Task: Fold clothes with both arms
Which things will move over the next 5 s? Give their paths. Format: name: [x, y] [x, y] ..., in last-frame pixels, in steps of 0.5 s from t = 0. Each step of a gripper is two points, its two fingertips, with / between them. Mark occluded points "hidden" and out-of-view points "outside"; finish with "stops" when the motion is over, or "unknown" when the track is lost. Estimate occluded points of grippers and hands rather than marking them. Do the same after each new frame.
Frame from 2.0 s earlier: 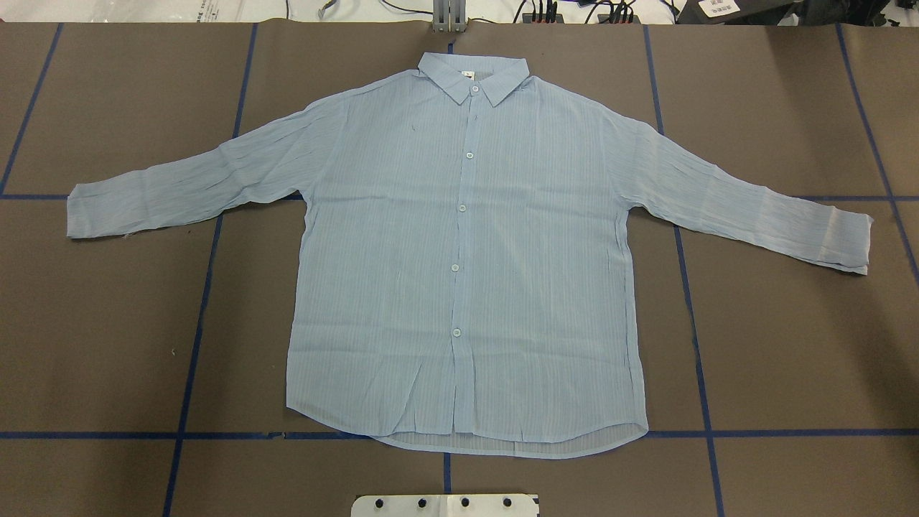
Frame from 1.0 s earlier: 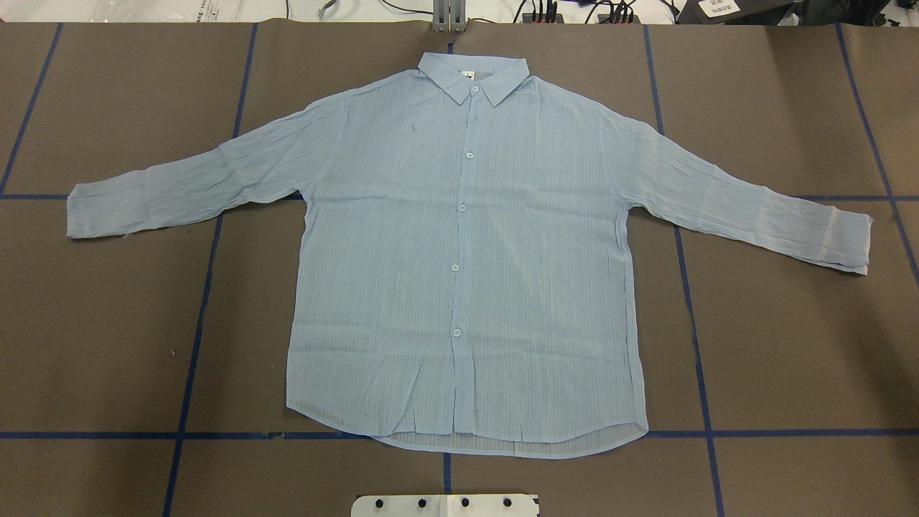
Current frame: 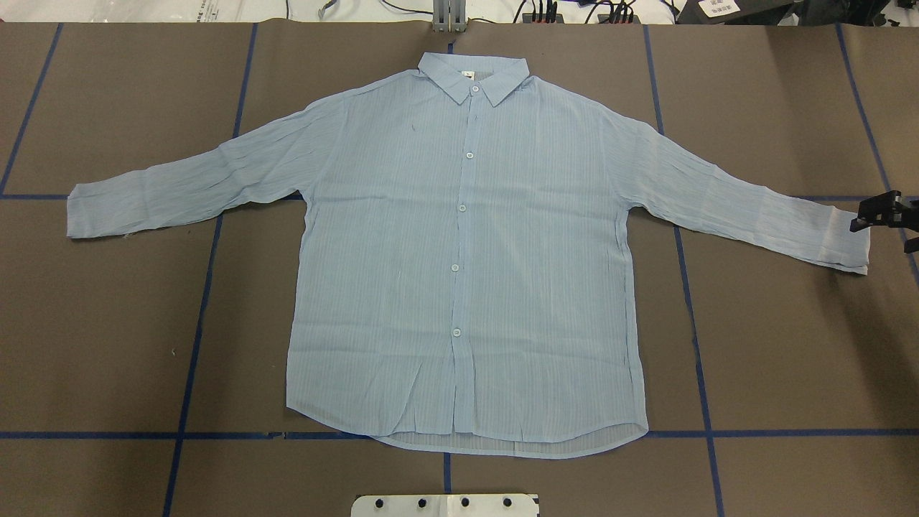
light blue shirt: [467, 253] [467, 253] [467, 253] [467, 253] [467, 253] [465, 253] [460, 253] [452, 254] [445, 256] [438, 257] [434, 258]
robot's right gripper: [852, 230]/[902, 249] [845, 245]/[893, 264] [839, 254]/[883, 270] [836, 258]/[871, 270] [847, 265]/[856, 268] [832, 256]/[834, 257] [776, 214]/[778, 214] [636, 161]/[638, 162] [491, 133]/[493, 134] [414, 130]/[416, 131] [398, 136]/[401, 138]

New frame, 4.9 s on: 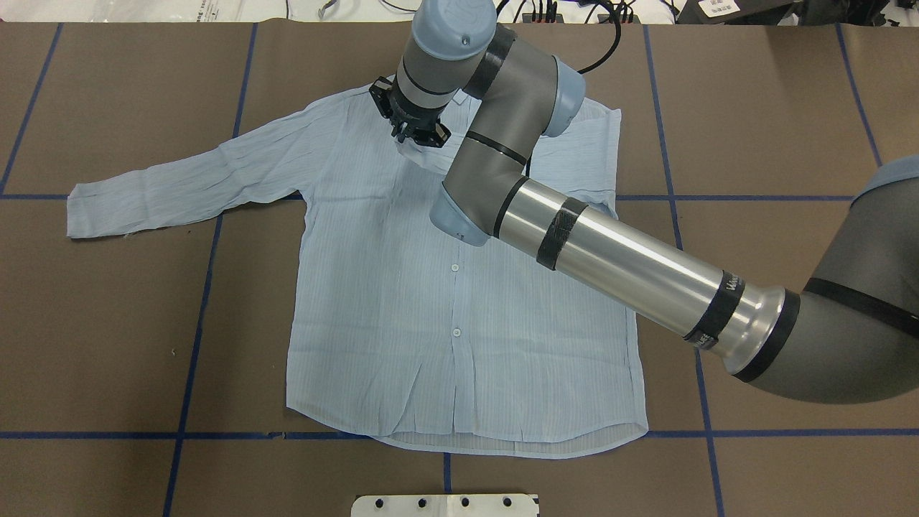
robot's left gripper: outside outside outside outside/[41, 194] [34, 211]/[73, 208] [56, 220]/[91, 217] [55, 226]/[86, 223] [57, 232]/[88, 229] [66, 237]/[83, 235] [82, 228]/[83, 228] [194, 178]/[194, 178]
robot's right gripper: [400, 134]/[402, 136] [372, 130]/[405, 156] [379, 122]/[422, 159] [489, 112]/[531, 150] [573, 114]/[616, 149] [586, 115]/[630, 149] [589, 115]/[633, 149] [590, 112]/[634, 147] [592, 110]/[635, 145] [594, 110]/[638, 145] [632, 110]/[676, 143]

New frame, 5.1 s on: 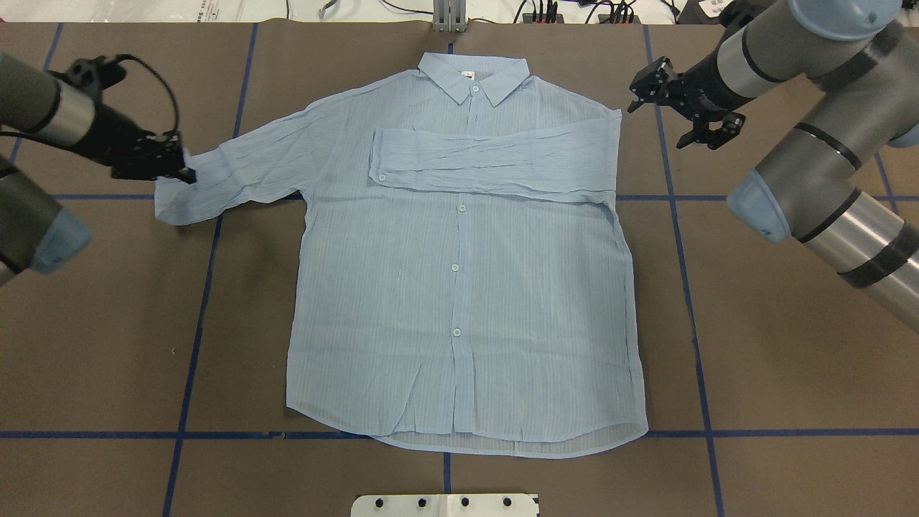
light blue shirt: [447, 260] [461, 264] stops
robot's left gripper: [216, 174]/[216, 174] [411, 145]/[412, 145] [515, 174]/[518, 172] [535, 195]/[567, 177] [474, 217]/[520, 196] [362, 229]/[408, 222] [338, 229]/[384, 223] [338, 232]/[384, 225] stops
robot's right gripper: [640, 111]/[684, 143] [707, 126]/[754, 153] [723, 135]/[771, 160] [723, 137]/[770, 163] [679, 214]/[728, 240] [617, 328]/[664, 357] [610, 399]/[655, 429] [622, 407]/[666, 435] [627, 409]/[662, 433] [634, 415]/[652, 427] [642, 422]/[642, 422]

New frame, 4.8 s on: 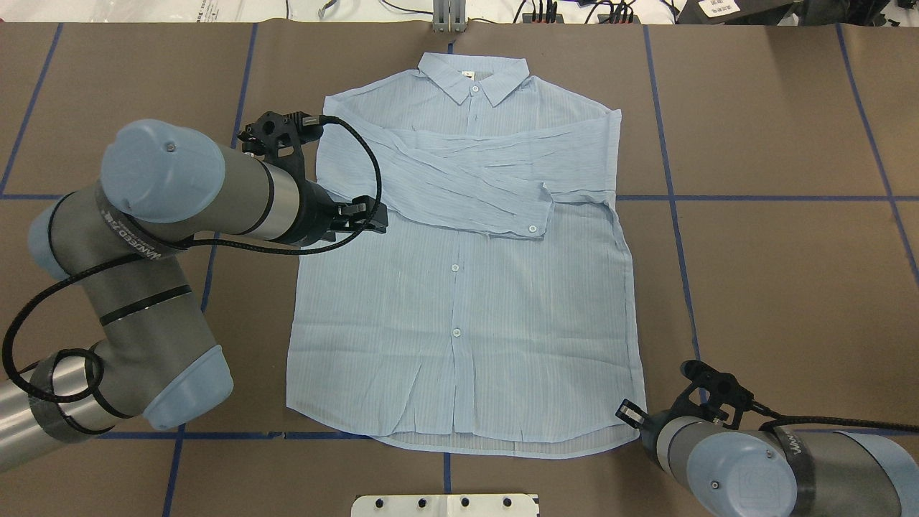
light blue shirt: [467, 266] [470, 267] [475, 270] [478, 271] [478, 271] [478, 271] [477, 271] [474, 282] [472, 294] [473, 278] [473, 240]
robot's left gripper: [336, 233]/[382, 226] [321, 246]/[366, 237] [297, 339]/[341, 327] [290, 408]/[334, 395] [291, 417]/[331, 406] [298, 416]/[323, 408] [309, 408]/[309, 408] [304, 440]/[304, 440] [308, 469]/[308, 469] [304, 376]/[305, 376] [299, 266]/[299, 266]
robot's right gripper: [642, 422]/[642, 422] [653, 424]/[653, 424] [672, 430]/[673, 431] [673, 431]/[673, 432] [670, 431]/[671, 432] [669, 431]/[670, 431] [669, 430]/[669, 430] [668, 431]/[669, 431] [671, 434]/[672, 434] [681, 374]/[681, 375] [684, 278]/[684, 278]

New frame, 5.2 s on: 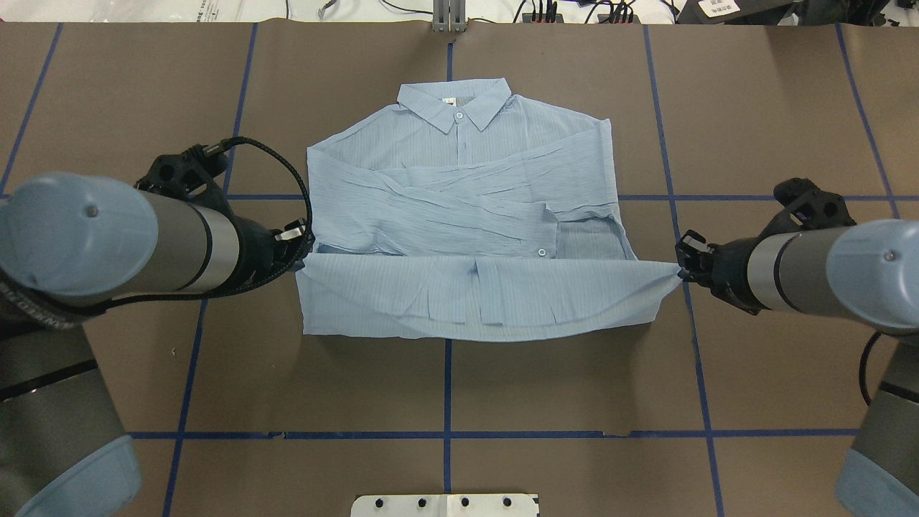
light blue shirt: [472, 224] [469, 209] [467, 198] stops
robot's left gripper: [299, 236]/[299, 236] [309, 179]/[310, 179] [304, 142]/[304, 142] [298, 143]/[298, 143] [296, 146]/[296, 146] [298, 146]/[300, 145] [292, 148]/[310, 138] stops
robot's right gripper: [676, 247]/[676, 248] [637, 169]/[637, 170] [625, 124]/[625, 124] [616, 120]/[616, 121] [615, 126]/[615, 126] [618, 130]/[618, 131] [607, 124]/[619, 132] [601, 137]/[641, 166] [611, 192]/[649, 228] [612, 215]/[646, 251] [619, 233]/[635, 249]

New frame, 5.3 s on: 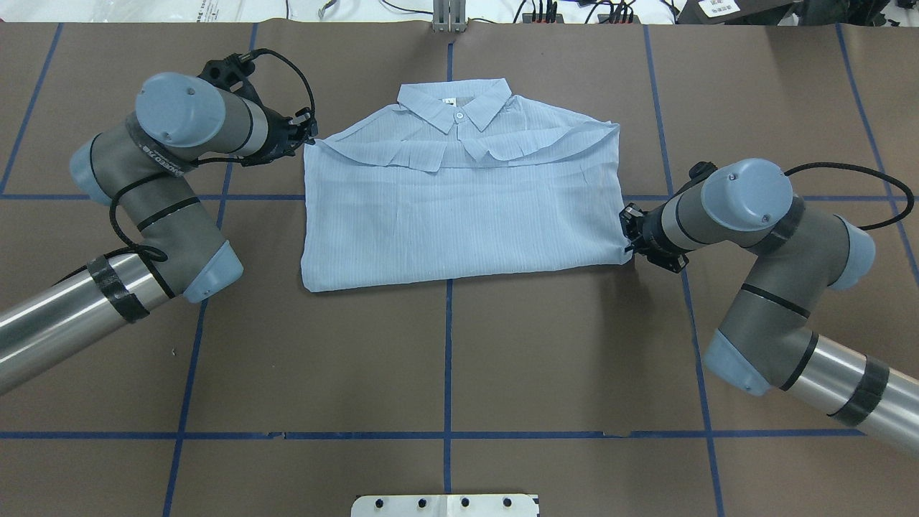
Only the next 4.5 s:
light blue shirt: [467, 195] [482, 214] [544, 285] [572, 334] [583, 358] [583, 358] [583, 358] [583, 358] [581, 356] [555, 336]
robot's left gripper: [293, 149]/[311, 139] [296, 147]/[314, 137] [323, 168]/[342, 156] [367, 243]/[389, 227] [384, 321]/[410, 301] [380, 349]/[411, 327] [386, 349]/[414, 329] [386, 343]/[409, 327] [389, 329]/[400, 321] [372, 257]/[372, 257]
robot's right gripper: [630, 248]/[630, 248] [652, 273]/[652, 273] [685, 411]/[685, 411] outside [674, 475]/[730, 515] [645, 271]/[690, 308] [648, 204]/[689, 241] [648, 197]/[688, 234] stops

